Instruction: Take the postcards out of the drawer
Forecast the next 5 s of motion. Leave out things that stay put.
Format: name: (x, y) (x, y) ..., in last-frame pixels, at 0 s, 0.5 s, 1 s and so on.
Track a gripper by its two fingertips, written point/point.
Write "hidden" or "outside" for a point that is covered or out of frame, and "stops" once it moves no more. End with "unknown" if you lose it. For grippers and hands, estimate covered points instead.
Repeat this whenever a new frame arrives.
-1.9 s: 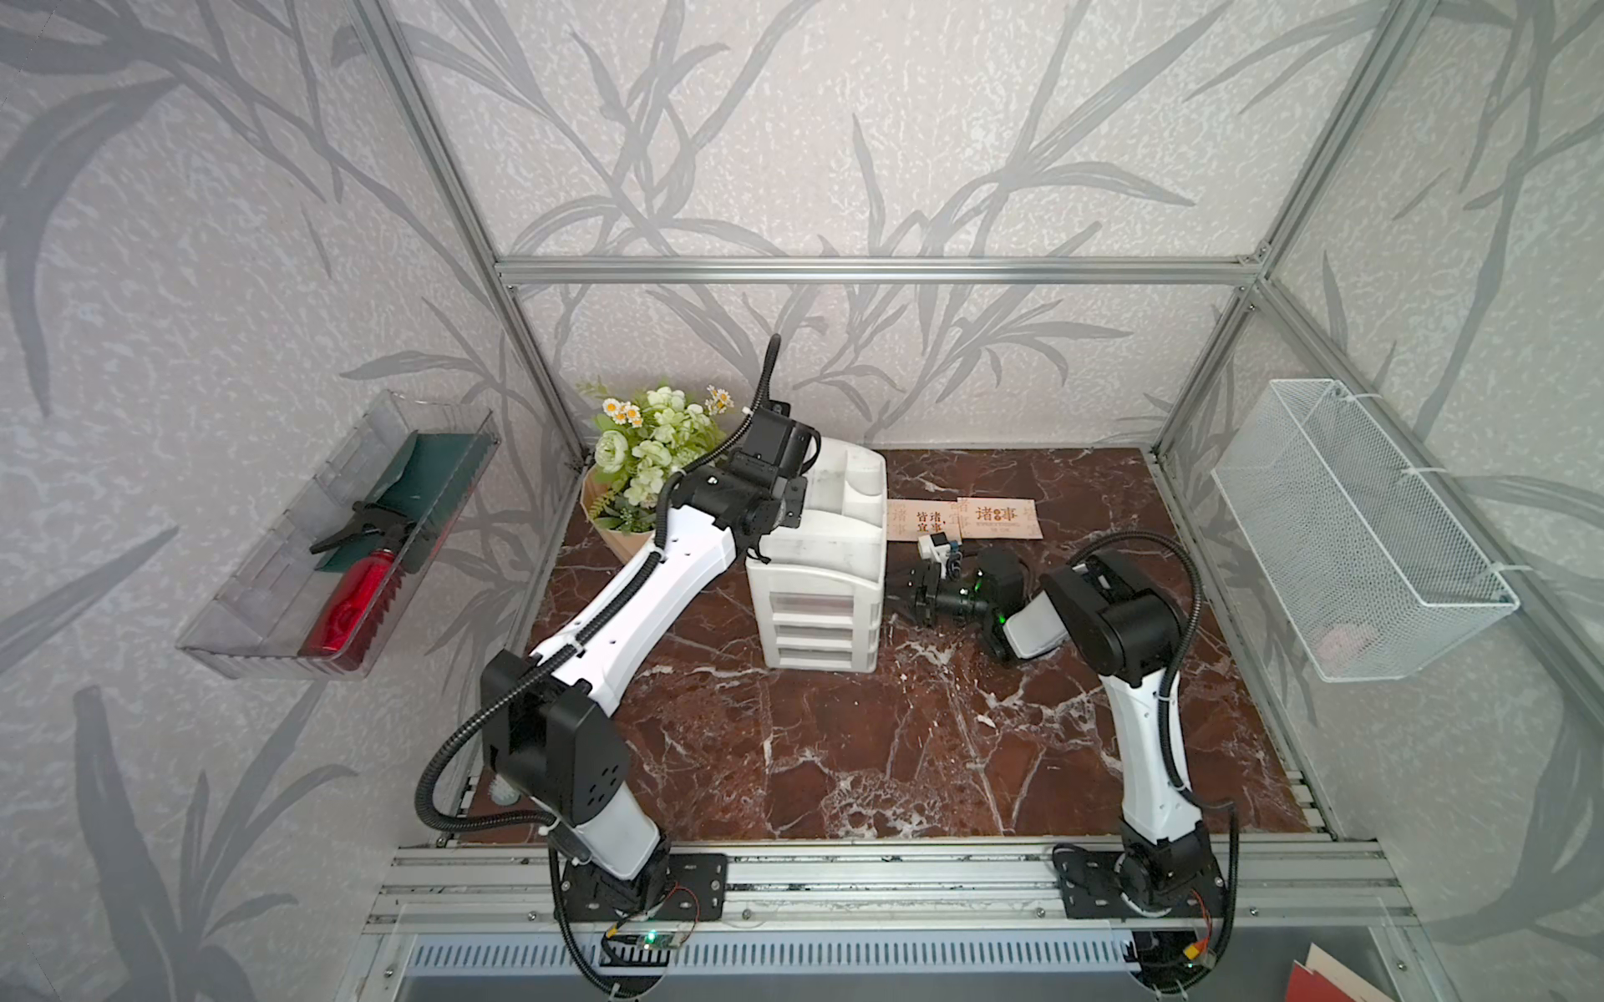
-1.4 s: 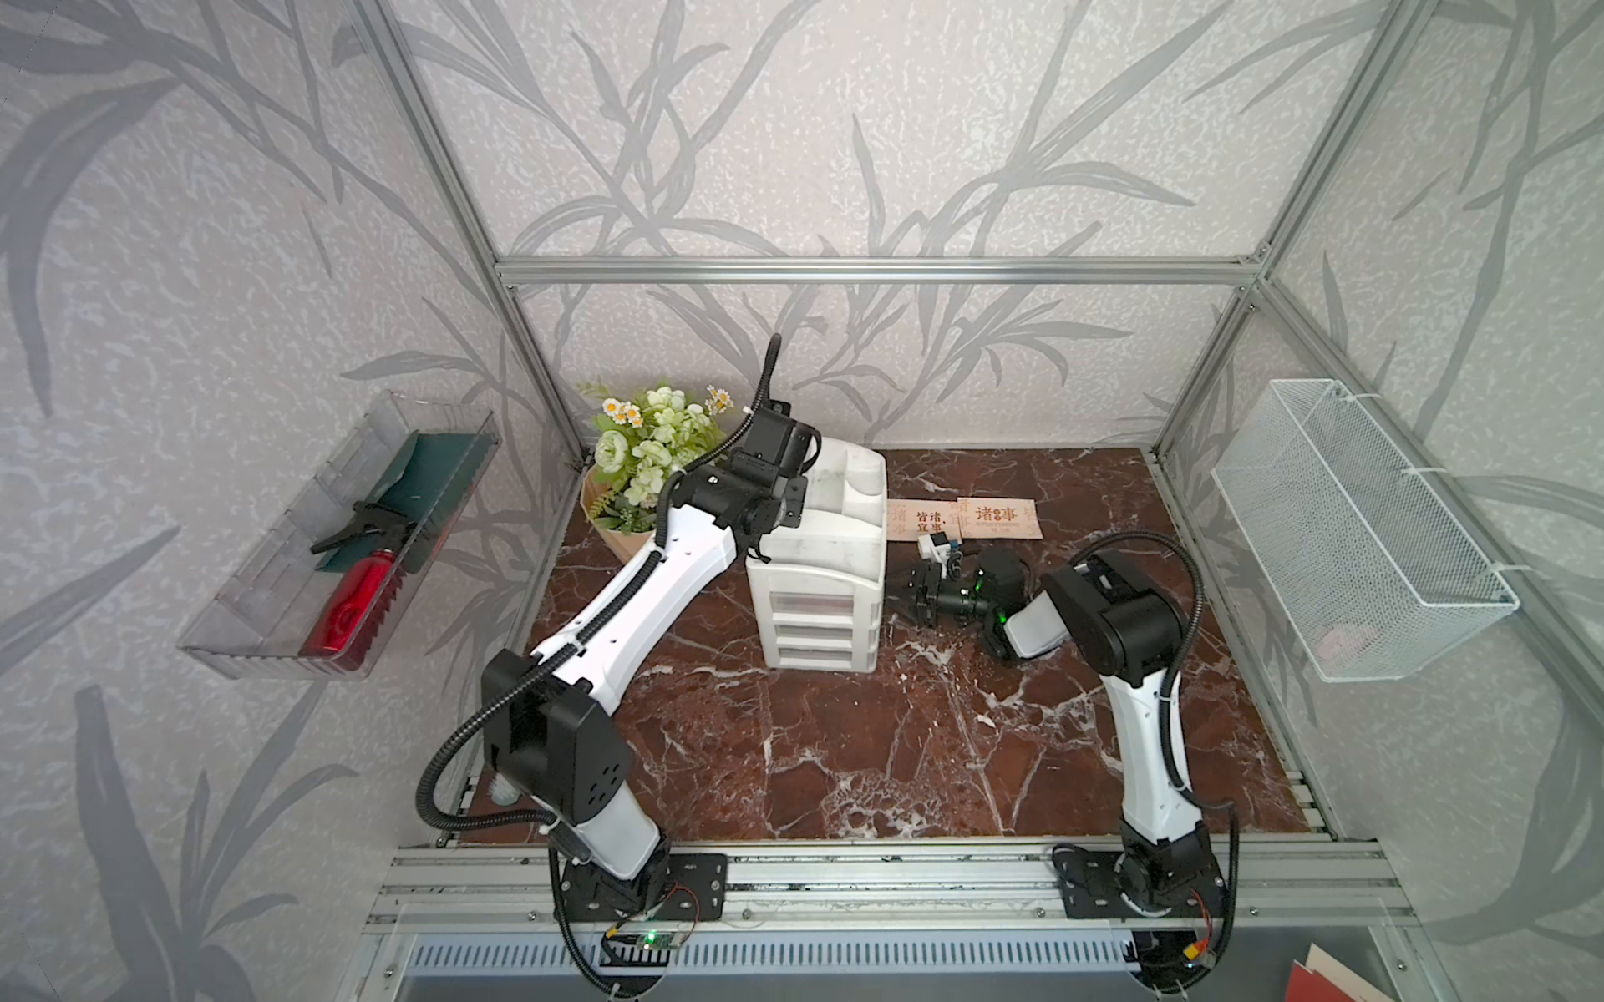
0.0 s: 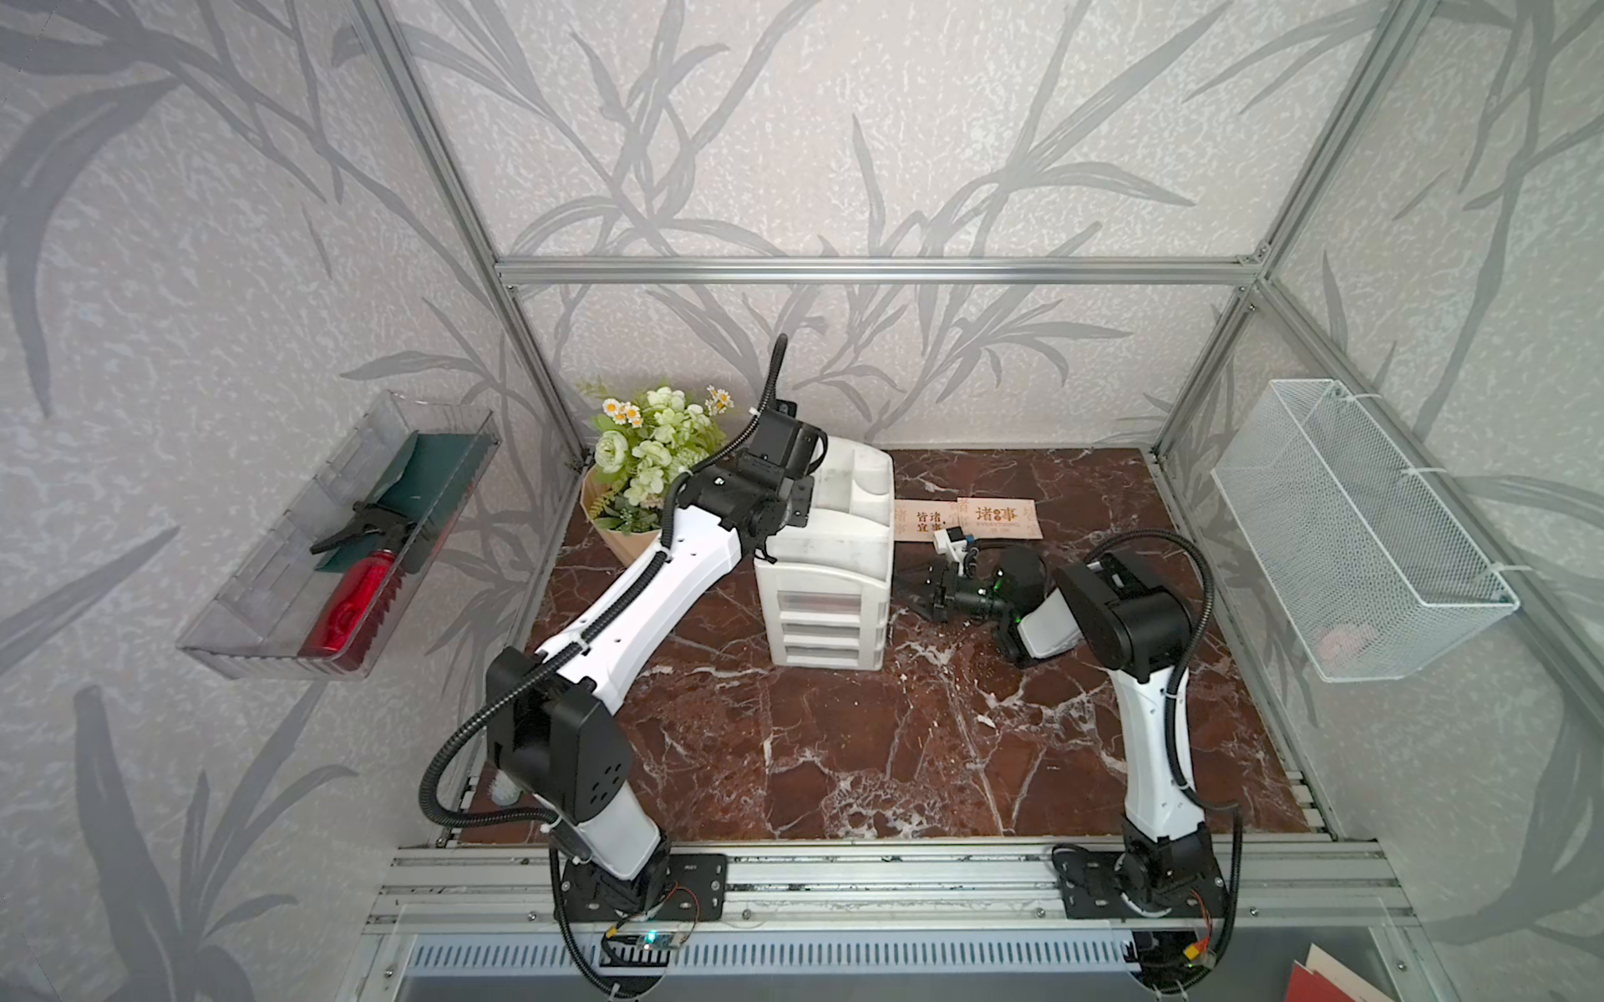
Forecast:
right gripper: (900, 589)/(900, 601) (892, 589)/(892, 601) (887, 586)/(887, 599) (885, 586)/(885, 599) (885, 586)/(885, 596) (887, 589)/(887, 596) (897, 586)/(897, 594) (911, 583)/(911, 591) (924, 580)/(924, 589) (933, 576)/(933, 586) (942, 571)/(942, 581)

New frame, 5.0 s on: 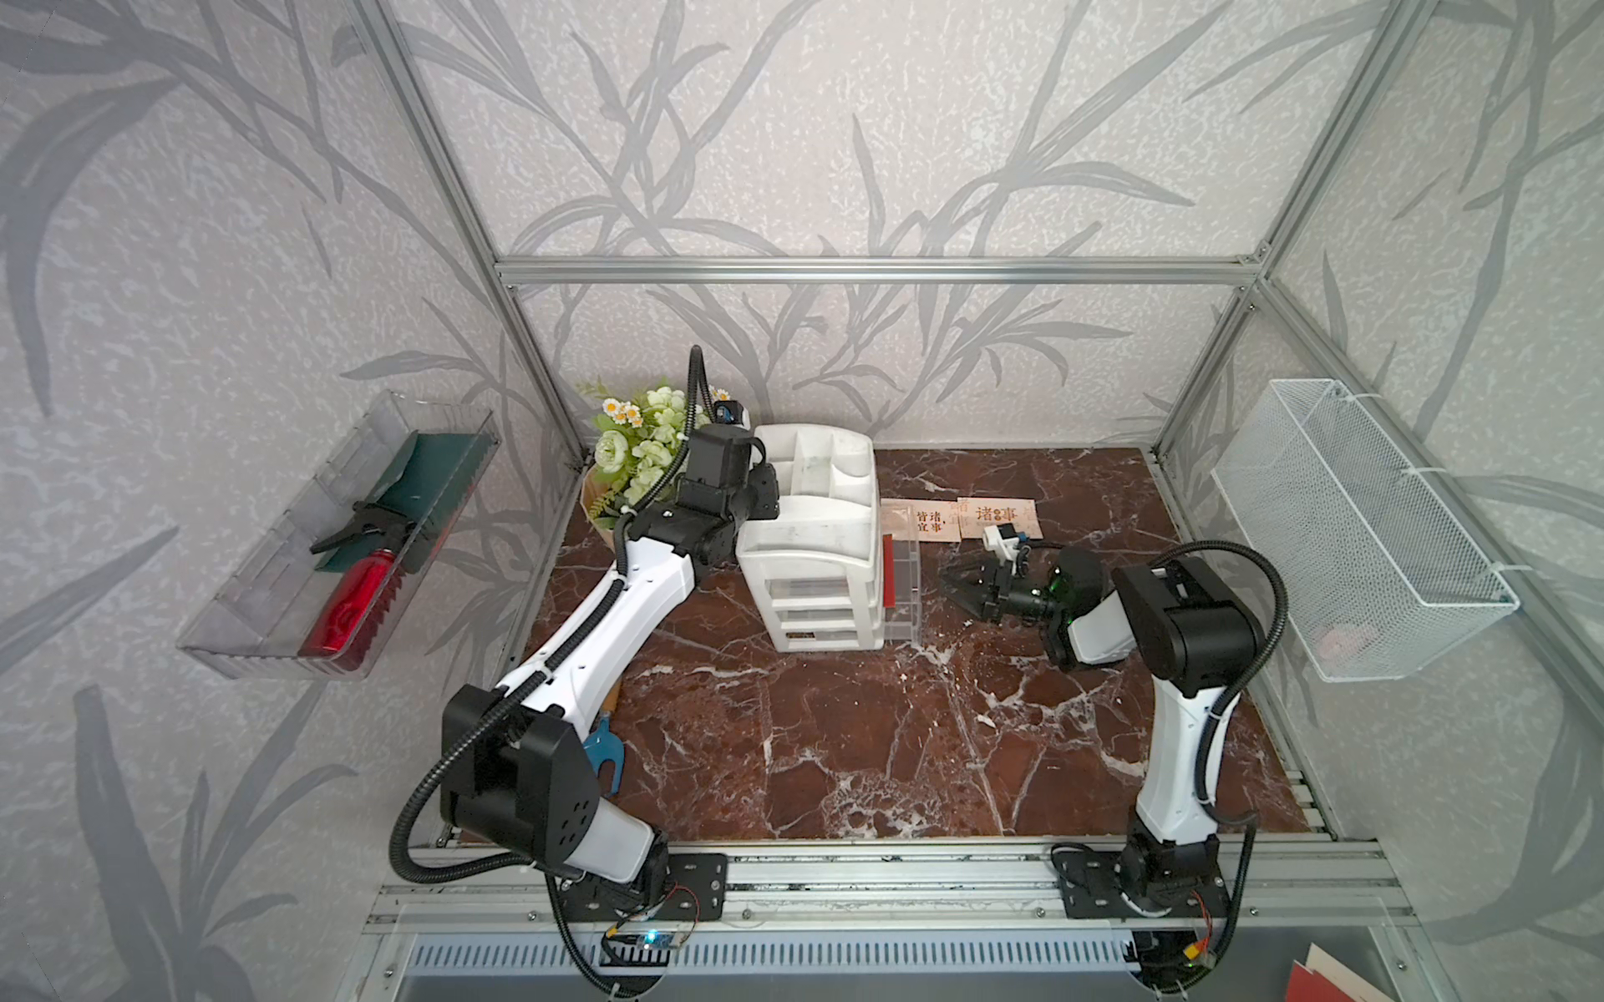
white drawer organizer: (812, 539) (808, 558) (791, 572) stops
clear plastic drawer: (865, 591) (856, 604) (840, 612) (835, 614) (835, 614) (835, 614) (837, 614) (852, 614) (871, 614) stops
red postcard: (870, 574) (859, 594) (843, 604) (837, 606) (837, 606) (837, 606) (838, 606) (849, 608) (865, 609) stops
left gripper: (774, 516)/(759, 514) (770, 531)/(755, 529) (755, 548)/(740, 546) stops
right gripper: (942, 571)/(942, 581) (940, 567)/(940, 577) (926, 541)/(927, 552) (906, 575)/(907, 587) (896, 597)/(901, 608) (886, 611)/(892, 620) (885, 613)/(892, 620) (896, 611)/(903, 619) (914, 611)/(921, 619) (917, 604)/(924, 612) (906, 596)/(913, 606)

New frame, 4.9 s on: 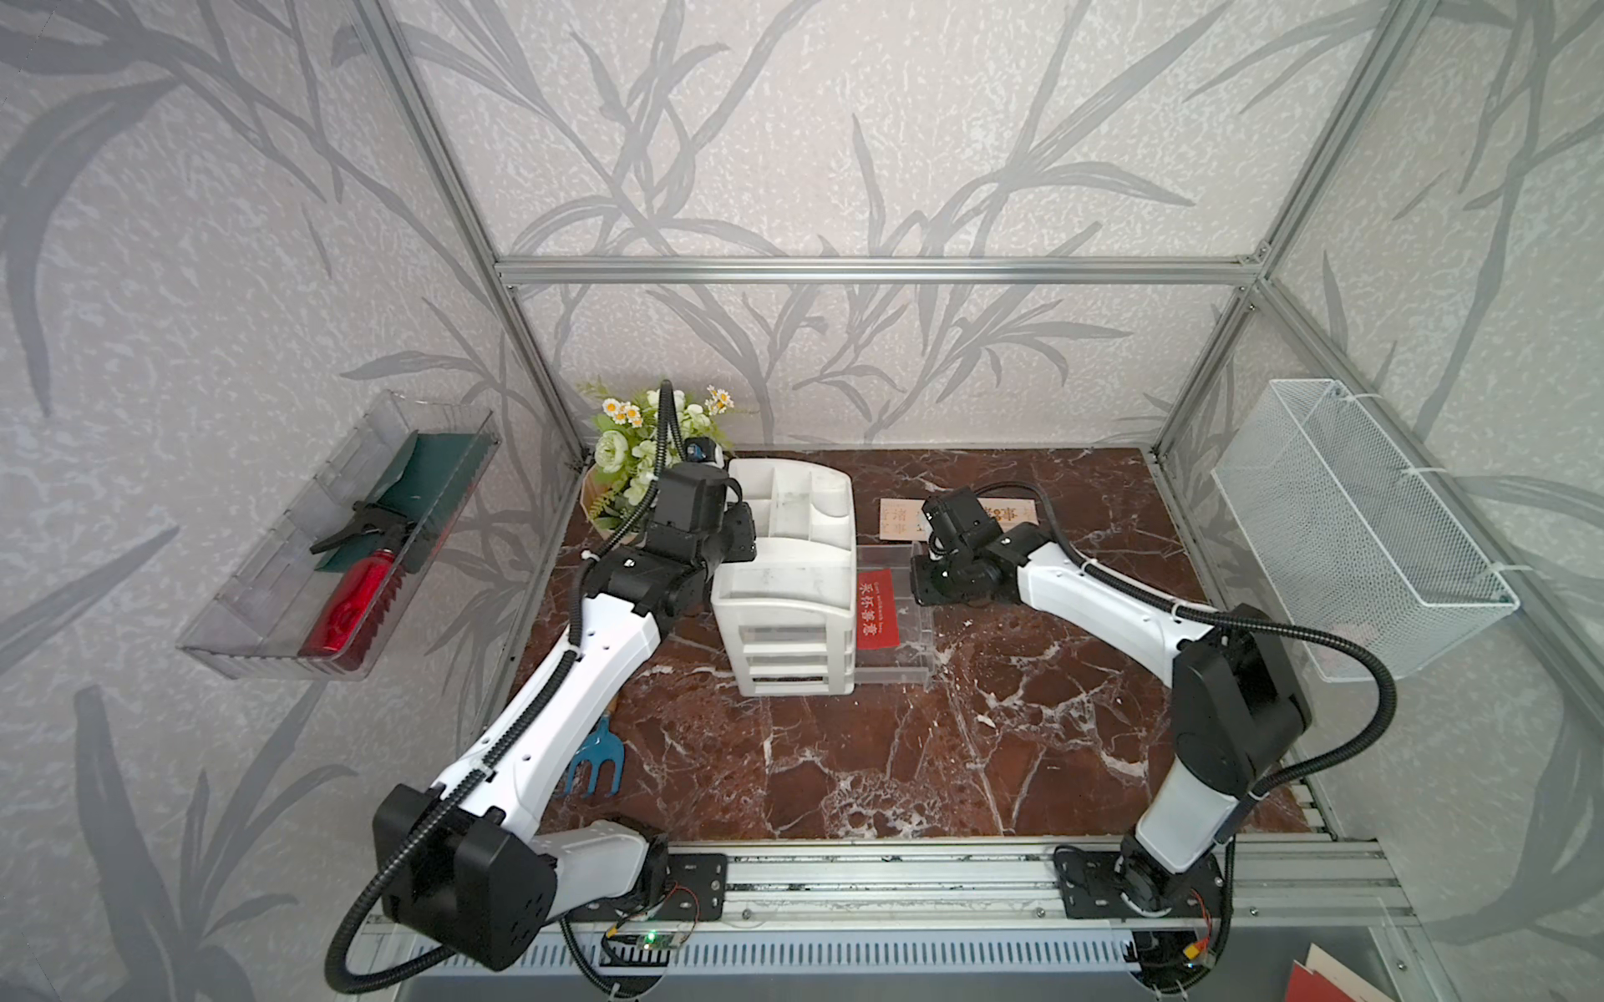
red postcard: (870, 609) (872, 609) (875, 609) (870, 609) (865, 609) (861, 608) (857, 605) (855, 605) (861, 597) (884, 567) (921, 522)
left gripper: (749, 554)/(734, 551) (749, 554)/(734, 551) (749, 554)/(734, 551) (749, 554)/(734, 551) (749, 554)/(734, 551) (749, 554)/(734, 551) (749, 554)/(734, 551) (749, 554)/(734, 551) (748, 554)/(733, 552) (744, 550)/(729, 549) (753, 521)/(736, 531)
right gripper: (912, 594)/(920, 604) (880, 604)/(885, 616) (870, 604)/(875, 616) (867, 604)/(872, 615) (864, 604)/(869, 614) (861, 603)/(866, 613) (859, 602)/(864, 612) (858, 602)/(862, 611) (870, 594)/(873, 600) (901, 563)/(903, 568) (936, 522)/(938, 527)

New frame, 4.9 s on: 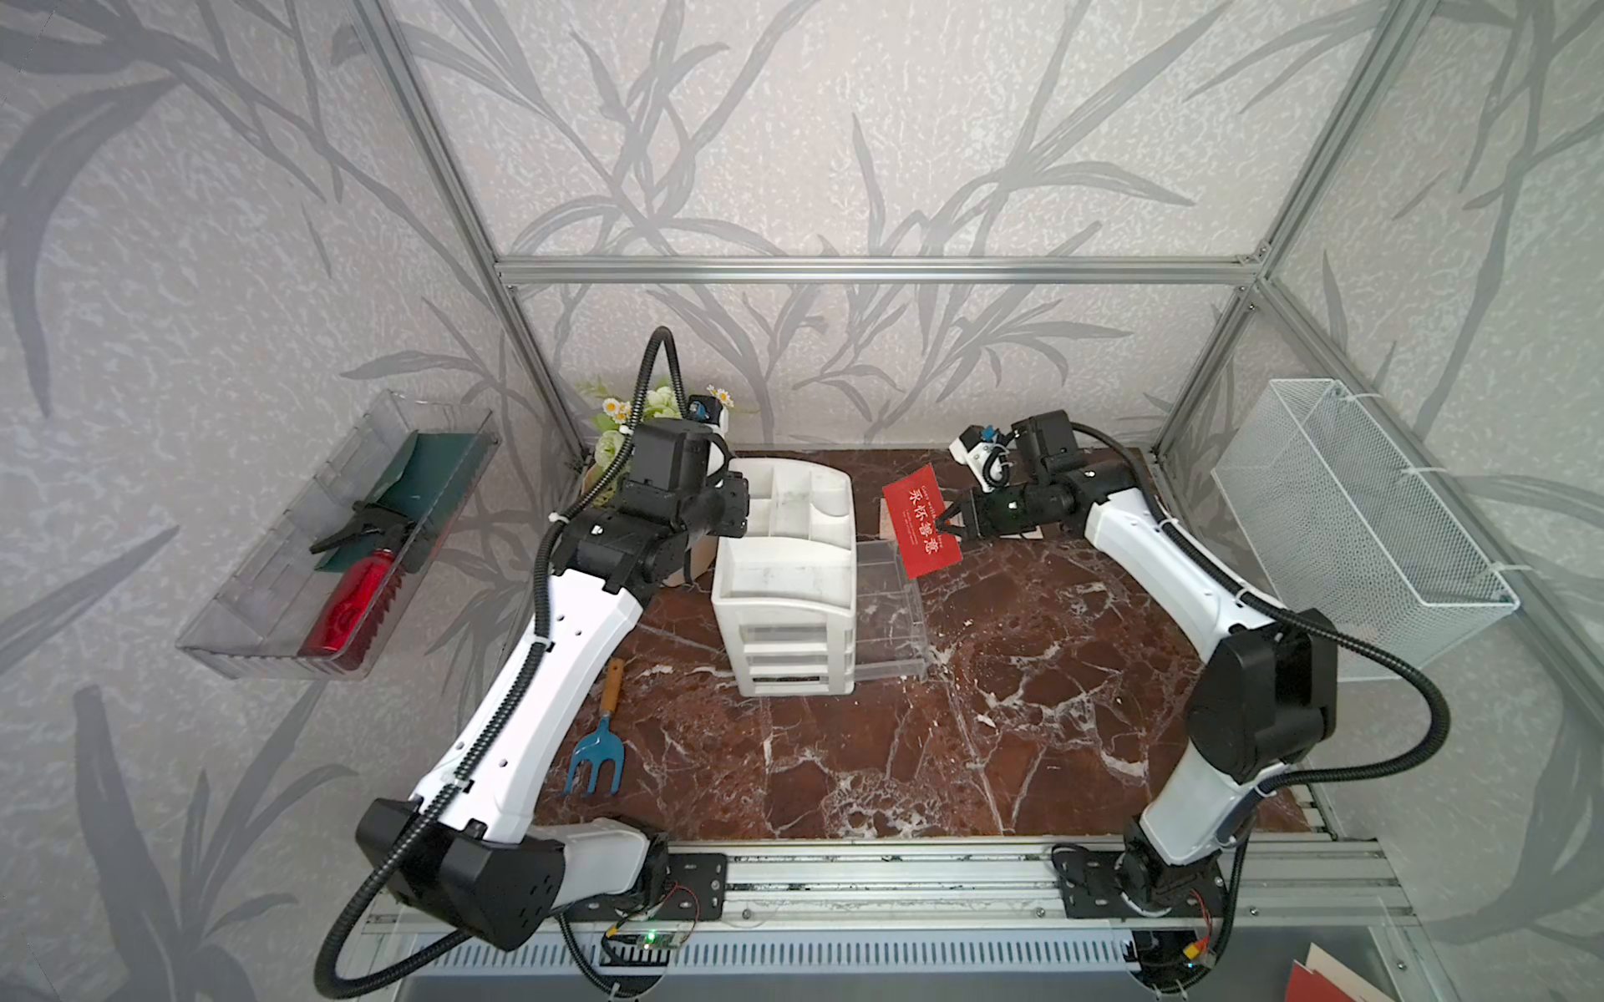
red postcard: (922, 521) (917, 526) (901, 560) (886, 590) (875, 599) (872, 582) (874, 534) (880, 507) (888, 498) (889, 498) (953, 518)
left gripper: (744, 526)/(729, 529) (787, 501)/(762, 541) (820, 525)/(791, 559) (851, 549)/(821, 574) (860, 569)/(847, 576) (857, 562)/(852, 567) (861, 519)/(856, 524) (867, 498)/(862, 503) (872, 491)/(867, 499) (870, 491)/(865, 501) (816, 491)/(805, 520)
right gripper: (935, 521)/(937, 526) (940, 526)/(942, 531) (922, 556)/(925, 561) (906, 582)/(908, 587) (895, 589)/(897, 596) (892, 565)/(900, 580) (910, 543)/(917, 556) (905, 518)/(911, 529) (904, 503)/(906, 510) (908, 499)/(911, 505) (971, 515)/(974, 520)

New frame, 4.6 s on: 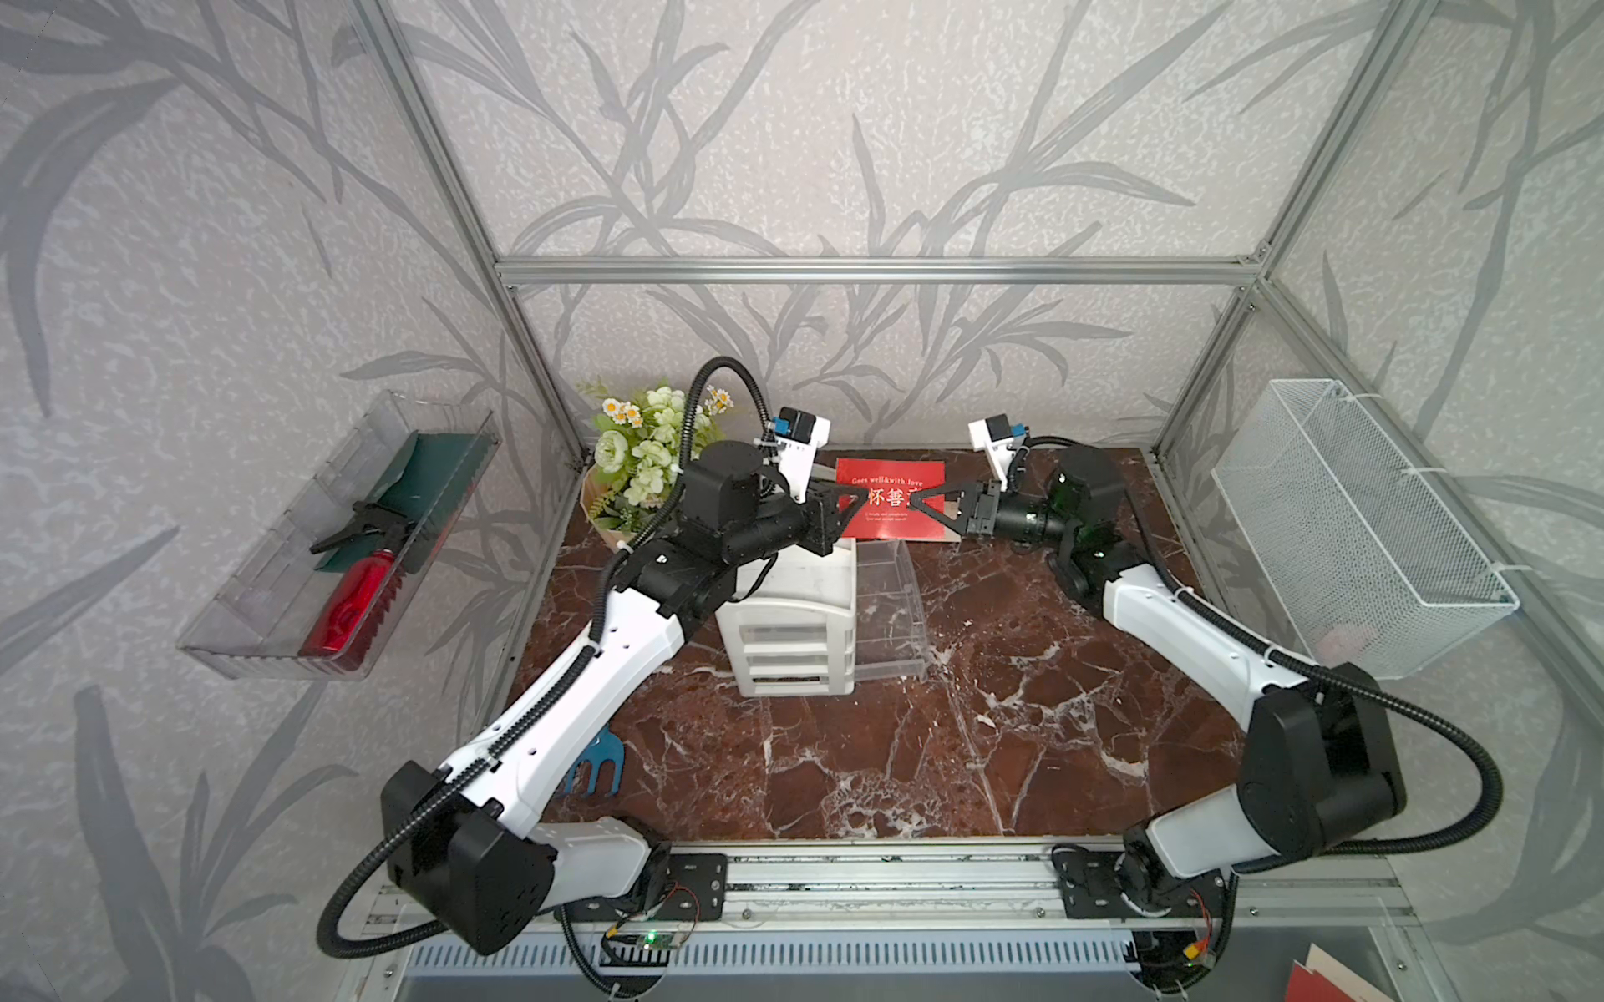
red postcard: (890, 498) (976, 525) (982, 583) (979, 597) stops
left gripper: (870, 491)/(865, 501) (797, 491)/(783, 528) (744, 535)/(727, 544) (743, 544)/(726, 549) (749, 544)/(734, 551) (749, 544)/(734, 550) (756, 539)/(741, 545) (773, 531)/(758, 539) (773, 522)/(757, 533) (744, 524)/(727, 537) (695, 602)/(674, 613)
right gripper: (910, 498)/(912, 504) (994, 521)/(996, 526) (998, 572)/(1000, 577) (998, 584)/(1001, 590) (1000, 581)/(1003, 590) (981, 582)/(986, 594) (916, 596)/(921, 609) (882, 591)/(887, 603) (897, 569)/(903, 582) (965, 546)/(972, 560) (1048, 566)/(1053, 583)

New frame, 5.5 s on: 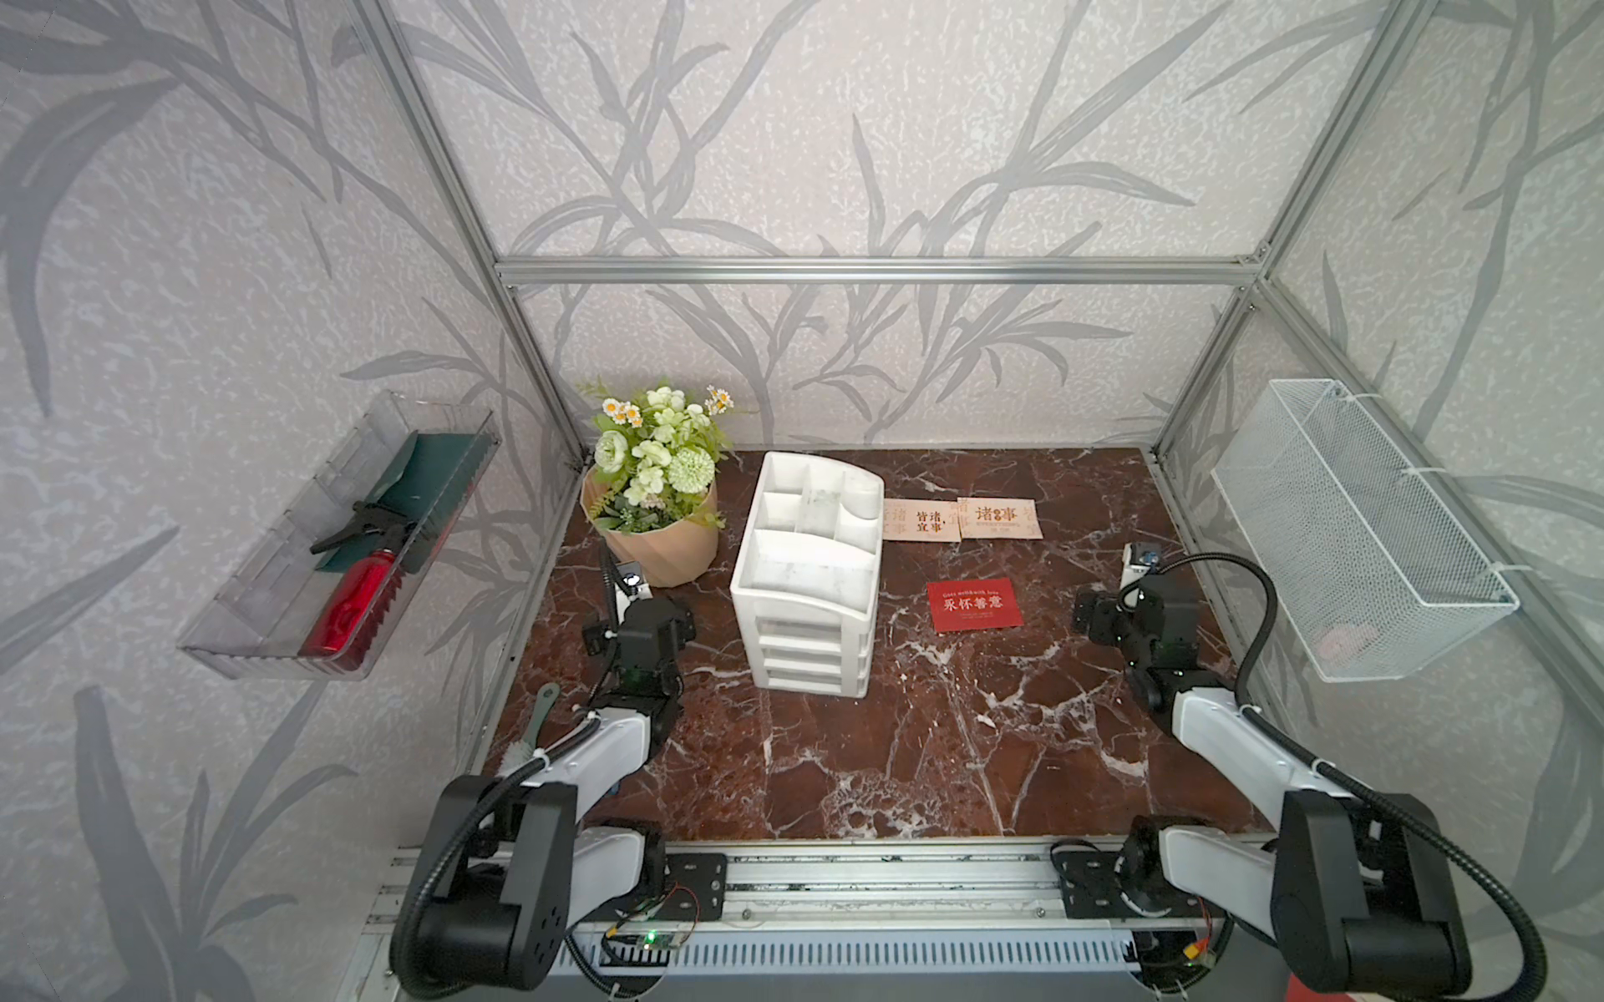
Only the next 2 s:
left gripper: (619, 629)/(586, 639) (697, 604)/(670, 608) (709, 601)/(687, 606) stops
right gripper: (1075, 609)/(1080, 626) (1040, 600)/(1043, 621) (1017, 602)/(1022, 624) stops

